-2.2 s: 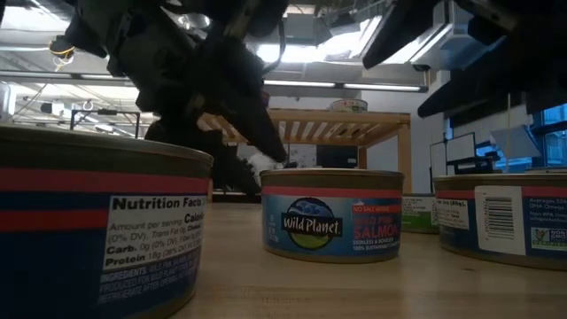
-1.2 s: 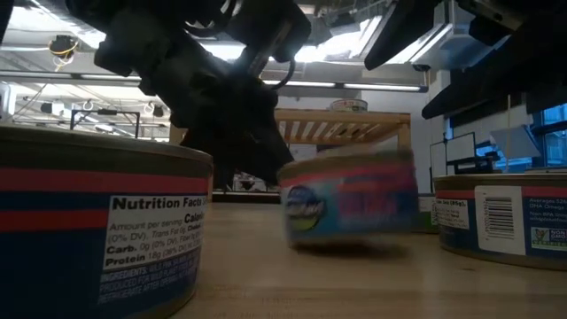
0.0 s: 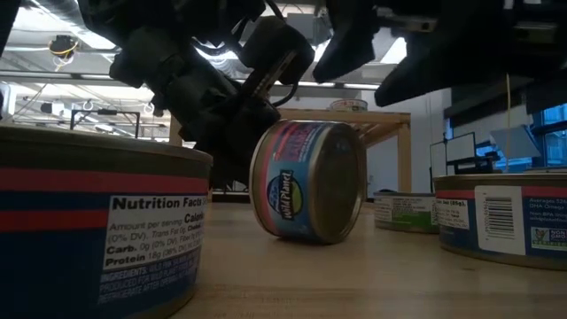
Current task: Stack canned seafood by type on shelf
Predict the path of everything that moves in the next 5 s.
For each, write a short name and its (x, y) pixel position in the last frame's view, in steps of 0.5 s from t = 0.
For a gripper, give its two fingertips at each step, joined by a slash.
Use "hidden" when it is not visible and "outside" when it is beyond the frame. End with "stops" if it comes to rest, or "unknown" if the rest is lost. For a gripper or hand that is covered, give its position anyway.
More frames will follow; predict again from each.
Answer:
blue and pink salmon can: (308, 183) (305, 183) (301, 183) (299, 182) (295, 182) (295, 180) (282, 155) (256, 83) (249, 39) (249, 53) (246, 63)
robot's left gripper: (293, 201)/(293, 201) (288, 205)/(288, 205) (280, 212)/(280, 211) (265, 223)/(265, 223) (253, 232)/(253, 232) (230, 211)/(230, 211) (227, 140)/(228, 139) (229, 25)/(230, 24) outside (249, 12)/(249, 12) (254, 47)/(254, 47)
robot's right gripper: (372, 102)/(315, 83) (359, 126)/(305, 108) (342, 127)/(296, 108) (341, 136)/(295, 114) (329, 161)/(285, 134) (337, 166)/(295, 144) (322, 151)/(291, 132) (269, 63)/(260, 39) (262, 39)/(259, 15) (256, 54)/(255, 34) (254, 70)/(253, 51)

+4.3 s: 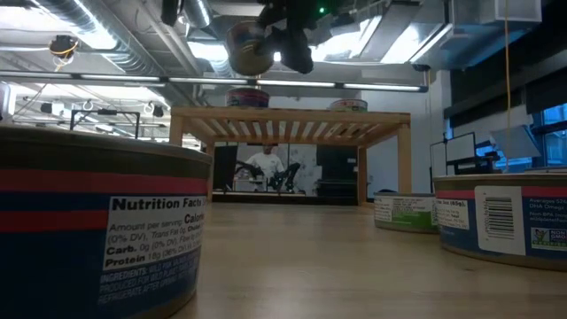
blue and pink salmon can: (250, 49) (247, 59) (245, 69) (246, 75) stops
robot's left gripper: outside (253, 38)/(253, 38) (254, 53)/(254, 53) (247, 63)/(247, 63) stops
robot's right gripper: (259, 48)/(258, 28) (257, 62)/(257, 42) (250, 78)/(249, 58) (255, 81)/(254, 61) (253, 80)/(252, 61) (252, 81)/(251, 61) (252, 81)/(251, 61) (252, 80)/(251, 61) (254, 79)/(253, 60) (254, 79)/(253, 59) (251, 84)/(249, 55)

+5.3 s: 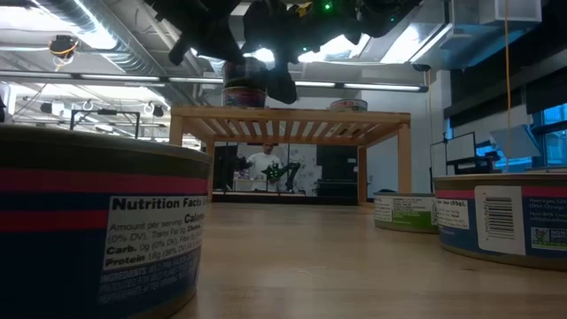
robot's left gripper: (246, 64)/(246, 64) (234, 76)/(234, 76) (229, 59)/(229, 59) (226, 36)/(226, 36) (238, 10)/(238, 9) outside (365, 11)/(365, 11) outside outside (452, 67)/(451, 68) (451, 171)/(443, 188)
robot's right gripper: (245, 83)/(243, 53) (242, 82)/(240, 51) (235, 75)/(232, 44) (254, 53)/(253, 21) (352, 33)/(342, 16) (475, 18)/(444, 18) outside/(501, 72) outside/(501, 69) outside/(490, 56) outside/(519, 106) outside/(518, 108)

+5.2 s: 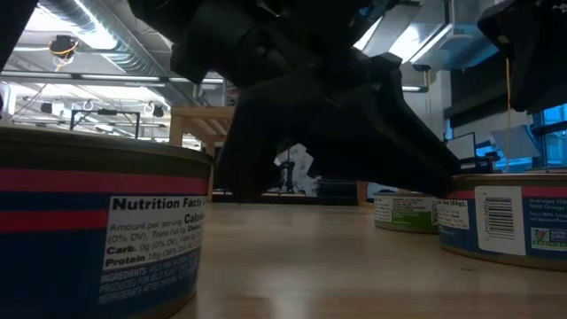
blue and pink salmon can: (517, 221) (513, 221) (501, 218) (486, 217) (463, 210) (429, 191) (419, 187) (409, 184) (403, 182) (400, 182) (391, 182)
robot's left gripper: (453, 171)/(445, 189) (442, 180)/(433, 199) (433, 183)/(425, 202) (419, 185)/(409, 203) (410, 189)/(407, 196) (401, 202)/(401, 202) (393, 213)/(393, 214) (408, 146)/(407, 146) (402, 150)/(402, 150) (395, 158)/(394, 159) (395, 157)/(395, 158)
robot's right gripper: outside/(518, 108) outside/(535, 113) outside/(546, 117) outside/(497, 122) outside/(497, 149) (562, 167)/(472, 132) (532, 156)/(456, 120) (506, 153)/(452, 135) (528, 160)/(483, 173) (474, 142)/(462, 170) (415, 127)/(425, 156)

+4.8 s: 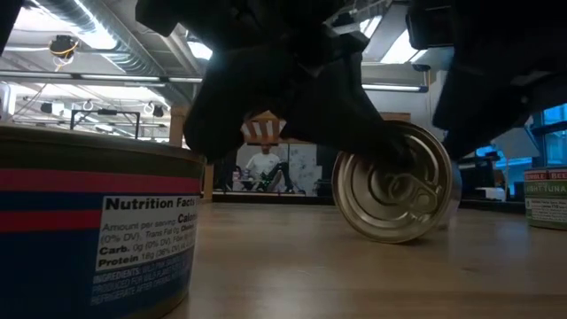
blue and pink salmon can: (396, 182) (383, 182) (382, 181) (381, 181) (383, 172) (388, 150) (370, 77) (345, 44) (326, 62) (307, 80) (301, 89)
robot's left gripper: (395, 157)/(395, 158) (395, 157)/(395, 158) (389, 164)/(389, 165) (389, 165)/(388, 165) (388, 166)/(388, 167) (390, 159)/(389, 160) outside outside outside (292, 37)/(292, 37) (301, 70)/(302, 70)
robot's right gripper: (435, 129)/(439, 161) (406, 153)/(419, 174) (390, 149)/(406, 169) (385, 151)/(402, 166) (387, 162)/(401, 172) (394, 158)/(402, 166) (379, 41)/(388, 68) outside/(338, 14) (315, 35)/(324, 58) (305, 63)/(316, 84) (304, 78)/(315, 97)

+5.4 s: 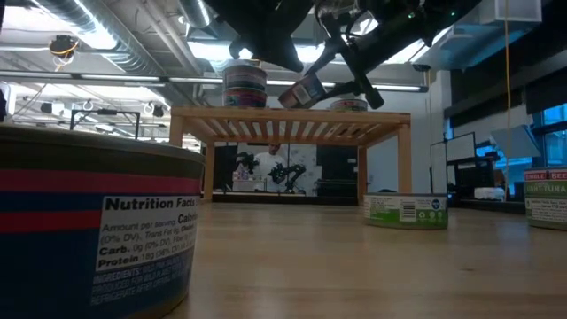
blue and pink salmon can: (302, 92) (305, 94) (305, 94) (306, 95) (309, 96) (313, 99) stops
robot's left gripper: (302, 71)/(302, 71) (302, 71)/(302, 71) (302, 71)/(302, 71) (302, 71)/(302, 71) (301, 71)/(302, 71) (302, 71)/(302, 71) (302, 70)/(302, 70) (309, 53)/(309, 53) (311, 6)/(311, 6) outside (172, 79)/(172, 79)
robot's right gripper: (306, 81)/(317, 99) (308, 84)/(320, 102) (307, 82)/(319, 101) (304, 78)/(323, 106) (306, 76)/(322, 105) (313, 86)/(332, 114) (332, 80)/(352, 106) (365, 42)/(379, 73) (432, 3)/(432, 49) outside/(444, 55) (395, 42)/(370, 82)

